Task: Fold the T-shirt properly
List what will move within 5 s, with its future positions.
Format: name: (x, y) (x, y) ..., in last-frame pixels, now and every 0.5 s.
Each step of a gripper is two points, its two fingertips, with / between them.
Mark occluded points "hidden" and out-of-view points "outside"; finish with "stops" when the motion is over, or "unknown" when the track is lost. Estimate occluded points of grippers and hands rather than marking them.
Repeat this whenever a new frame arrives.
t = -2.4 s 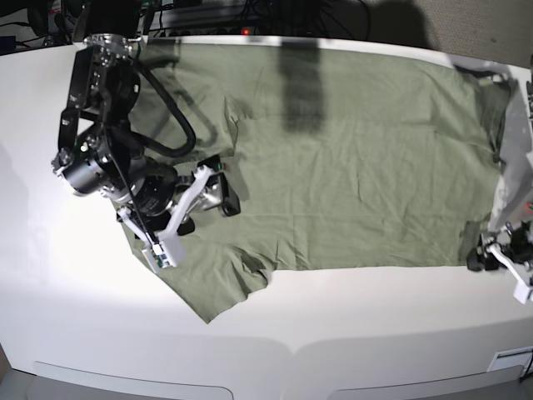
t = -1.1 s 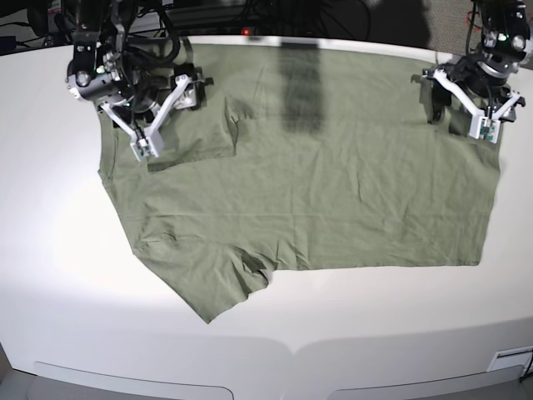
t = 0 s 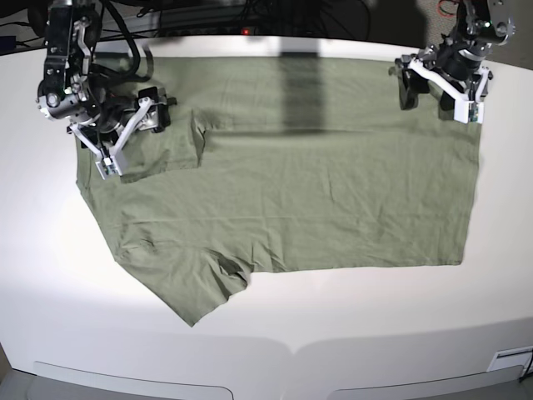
olive green T-shirt: (272, 169) (267, 165) (263, 158) (261, 158) (260, 161) stops
robot's left gripper: (434, 104)/(400, 100) (439, 113)/(404, 107) (456, 151)/(417, 142) (457, 152)/(419, 142) (457, 152)/(419, 142) (458, 156)/(419, 147) (462, 180)/(422, 170) (482, 240)/(445, 234) (491, 276)/(459, 272) (449, 317)/(419, 306) (450, 261)/(422, 259)
robot's right gripper: (157, 103)/(125, 117) (157, 98)/(125, 111) (153, 112)/(119, 128) (156, 118)/(123, 132) (160, 139)/(128, 150) (159, 165)/(125, 178) (163, 214)/(128, 226) (176, 237)/(142, 248) (195, 241)/(161, 251) (219, 255)/(184, 263) (223, 247)/(187, 256)

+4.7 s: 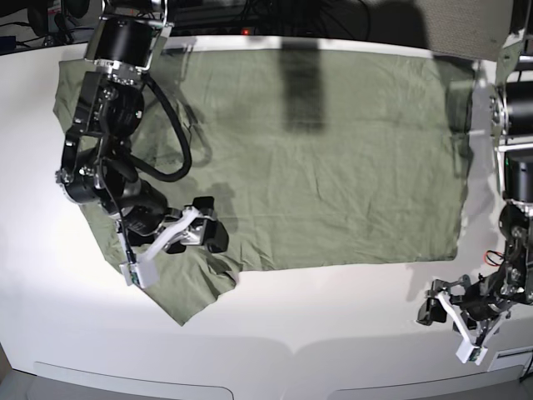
robot's left gripper: (452, 324)/(422, 316) (446, 250)/(419, 250) (454, 257)/(426, 255) (440, 242)/(415, 242) (430, 255)/(405, 254) (436, 247)/(410, 239) (452, 255)/(426, 246) (460, 236)/(434, 236) (426, 241)/(399, 239) (445, 242)/(418, 236) (444, 228)/(420, 232)
robot's right gripper: (224, 250)/(188, 259) (223, 247)/(187, 255) (224, 241)/(188, 250) (224, 238)/(188, 246) (224, 237)/(188, 246) (224, 236)/(188, 245) (225, 235)/(189, 245) (225, 231)/(189, 241) stops

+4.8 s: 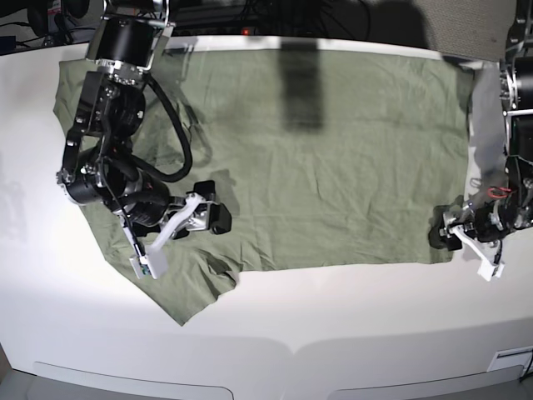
robot's left gripper: (450, 227)/(425, 229) (443, 231)/(420, 235) (434, 240)/(409, 241) (437, 243)/(413, 247) (438, 244)/(414, 248) (436, 247)/(419, 250) (434, 255)/(426, 257) (432, 258)/(430, 259) stops
robot's right gripper: (226, 230)/(190, 242) (226, 230)/(190, 242) (226, 229)/(190, 241) (226, 228)/(190, 240) (226, 228)/(190, 240) (230, 229)/(195, 241) (229, 223)/(195, 236) (229, 223)/(195, 235) (229, 223)/(195, 235) (198, 255)/(160, 264) (136, 280)/(102, 283)

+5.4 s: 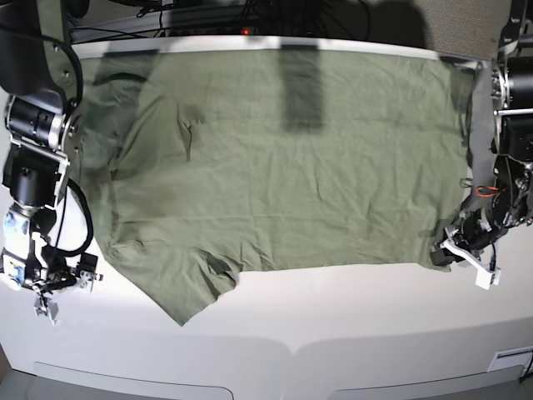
olive green T-shirt: (259, 163) (259, 163) (259, 163) (259, 163) (258, 164) (255, 168) (251, 179) (249, 176) (247, 173) (245, 170) (243, 157)
robot's left gripper: (433, 261)/(432, 261) (432, 261)/(432, 261) (432, 261)/(431, 261) (432, 261)/(432, 261) (432, 261)/(432, 261) (429, 263)/(429, 264) (423, 265)/(423, 265) (415, 255)/(415, 255) (418, 245)/(418, 245) (417, 231)/(416, 231) (434, 211)/(433, 211)
robot's right gripper: (99, 275)/(69, 270) (118, 257)/(88, 253) (129, 254)/(100, 248) (143, 254)/(116, 248) (127, 243)/(122, 242) (112, 246)/(111, 246) (105, 280)/(104, 279) (121, 249)/(119, 250) (115, 232)/(113, 233) (118, 232)/(117, 232) (115, 205)/(113, 206)

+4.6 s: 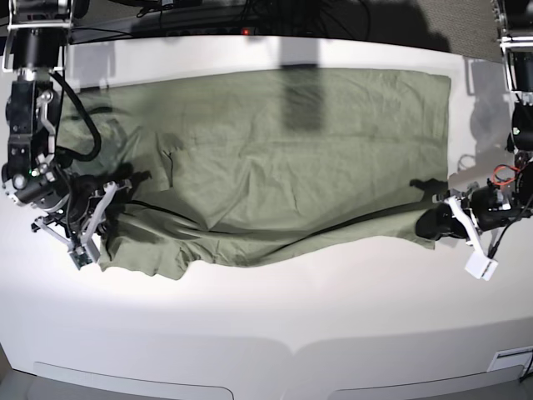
olive green T-shirt: (245, 169) (242, 153) (236, 140) (233, 133) (235, 130) (236, 128) (236, 128) (237, 135) (240, 159) (244, 183) (245, 191)
robot's left gripper: (420, 229)/(419, 229) (433, 199)/(432, 199) (436, 191)/(436, 191) (432, 162)/(432, 161) (441, 147)/(438, 145) (444, 153)/(434, 149) (401, 174)/(390, 171) (395, 132)/(388, 130) (394, 174)/(387, 174) (411, 197)/(404, 197) (416, 197)/(410, 198)
robot's right gripper: (118, 232)/(116, 233) (108, 205)/(106, 206) (66, 207)/(64, 208) (75, 159)/(73, 160) (83, 139)/(67, 146) (70, 154)/(53, 159) (100, 195)/(82, 199) (122, 147)/(106, 150) (123, 199)/(108, 198) (135, 215)/(120, 216) (126, 247)/(110, 248)

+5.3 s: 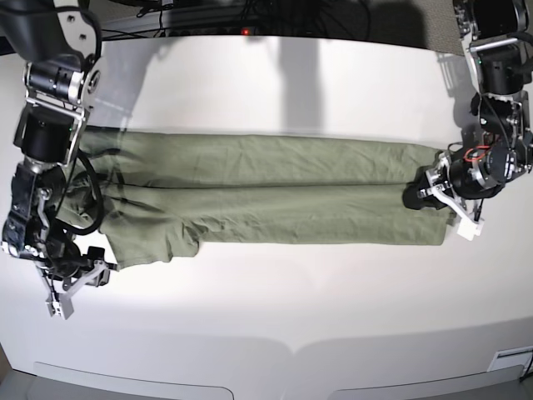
robot's left gripper: (411, 197)/(405, 198) (410, 195)/(404, 196) (410, 193)/(404, 195) (410, 193)/(404, 195) (411, 195)/(404, 196) (418, 223)/(411, 223) (418, 222)/(411, 222) (418, 222)/(411, 221) (417, 222)/(410, 222) (406, 224)/(399, 223) (398, 222)/(391, 222)
robot's right gripper: (114, 284)/(98, 284) (122, 271)/(108, 269) (126, 249)/(116, 248) (134, 254)/(133, 254) (145, 230)/(145, 230) (120, 194)/(120, 194) (84, 154)/(84, 154) (72, 140)/(72, 140) (80, 143)/(80, 143) (137, 135)/(132, 144) (133, 106)/(129, 117)

